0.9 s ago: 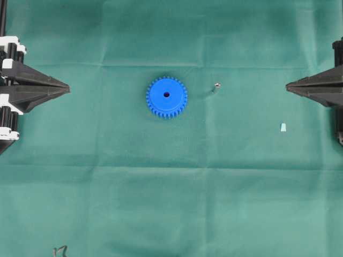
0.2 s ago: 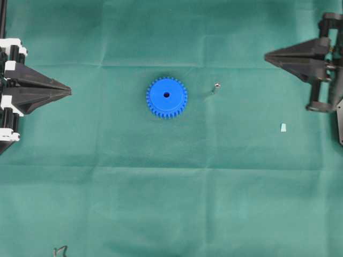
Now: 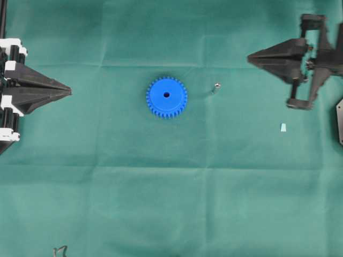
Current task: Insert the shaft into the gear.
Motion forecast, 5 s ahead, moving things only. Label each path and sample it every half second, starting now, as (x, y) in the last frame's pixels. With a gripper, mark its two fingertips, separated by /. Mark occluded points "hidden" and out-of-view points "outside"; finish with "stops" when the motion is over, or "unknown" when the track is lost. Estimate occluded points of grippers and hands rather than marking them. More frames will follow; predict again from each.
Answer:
small metal shaft: (216, 88) (216, 88) (216, 88) (216, 88) (216, 86) (214, 77) (207, 76) (166, 83) (162, 84) (164, 89) (164, 93)
robot's right gripper: (249, 62)/(250, 55) (215, 86)/(222, 60) (210, 92)/(218, 69) (206, 89)/(212, 72) (207, 86)/(208, 81) (212, 75)/(213, 69) (201, 77)/(202, 71) (157, 84)/(158, 78) (154, 84)/(155, 78) (156, 90)/(157, 84) (156, 95)/(157, 89)

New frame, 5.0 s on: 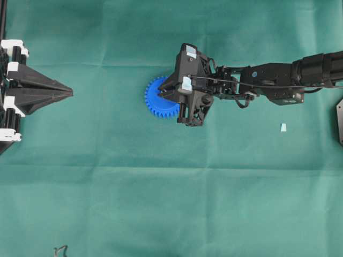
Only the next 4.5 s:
robot's right gripper: (156, 95)/(157, 89) (157, 97)/(159, 89) (155, 110)/(162, 80) (160, 98)/(167, 64) (212, 89)/(218, 49) (275, 89)/(279, 47) (276, 90)/(280, 48) (277, 94)/(279, 52) stops

